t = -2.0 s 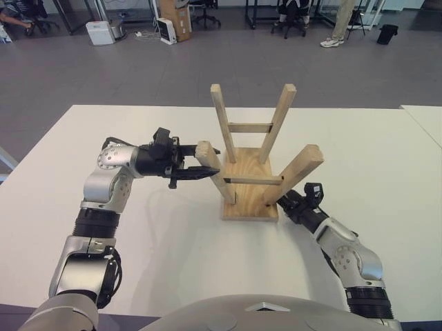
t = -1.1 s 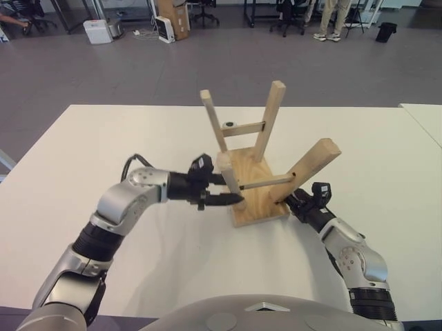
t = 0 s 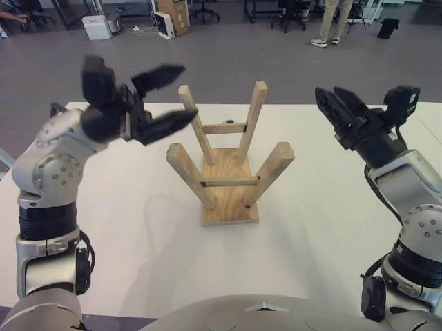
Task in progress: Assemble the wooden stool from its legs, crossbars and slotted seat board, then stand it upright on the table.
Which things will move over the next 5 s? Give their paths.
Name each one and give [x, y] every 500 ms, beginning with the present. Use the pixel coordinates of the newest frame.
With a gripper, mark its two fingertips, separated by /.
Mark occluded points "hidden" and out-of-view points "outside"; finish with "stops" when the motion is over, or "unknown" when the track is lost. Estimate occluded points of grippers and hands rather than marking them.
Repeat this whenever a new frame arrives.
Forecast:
wooden stool: [229, 163] [229, 165] [244, 165] [249, 167] [250, 168] [249, 165] [243, 166] [246, 163] [249, 164] [276, 168] [284, 167]
left gripper: [198, 111]/[185, 68] [213, 117]/[184, 88] [239, 120]/[210, 89] [237, 119]/[208, 88] [239, 112]/[209, 85] [242, 114]/[220, 92] [236, 175]/[218, 150] [242, 145]/[229, 114] [198, 97]/[195, 81] [191, 109]/[176, 96] [200, 147]/[181, 130]
right gripper: [316, 88]/[334, 87] [266, 108]/[283, 107] [269, 100]/[287, 97] [301, 110]/[311, 112] [305, 107]/[315, 110] [298, 94]/[311, 96] [287, 107]/[300, 108] [294, 116]/[309, 114] [287, 130]/[302, 114] [346, 122]/[366, 113] [340, 161]/[357, 150]

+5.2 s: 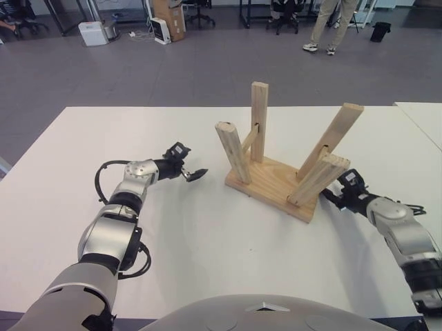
wooden stool: [282, 166] [268, 166] [262, 167] [262, 167] [263, 163] [262, 161] [259, 161] [255, 161] [256, 147] [261, 111] [266, 90]
left gripper: [208, 170]/[190, 150] [207, 188]/[193, 165] [204, 200]/[189, 176] [207, 205]/[192, 182] [211, 191]/[196, 166] [211, 183]/[199, 160] [212, 189]/[204, 169] [212, 195]/[210, 179] [207, 176]/[206, 167] [203, 121]/[199, 124] [226, 68]/[223, 80]
right gripper: [321, 190]/[334, 174] [312, 180]/[318, 164] [310, 194]/[321, 182] [308, 207]/[323, 196] [319, 189]/[334, 176] [319, 182]/[332, 170] [304, 192]/[315, 181] [289, 202]/[297, 192] [296, 182]/[301, 174] [325, 115]/[328, 117] [311, 63]/[314, 74]

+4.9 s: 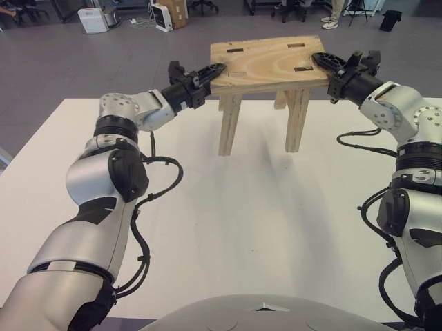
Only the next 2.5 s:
wooden stool: [266, 85] [272, 97] [280, 97] stops
left gripper: [225, 66]/[222, 77] [211, 44]/[209, 57] [182, 51]/[175, 62] [173, 126]/[158, 130] [175, 124]/[159, 128] [176, 122]/[160, 127]
right gripper: [312, 56]/[315, 68] [320, 74]/[322, 89] [342, 104]/[347, 123] [343, 158]/[355, 169] [333, 160]/[342, 172] [323, 163]/[329, 174]

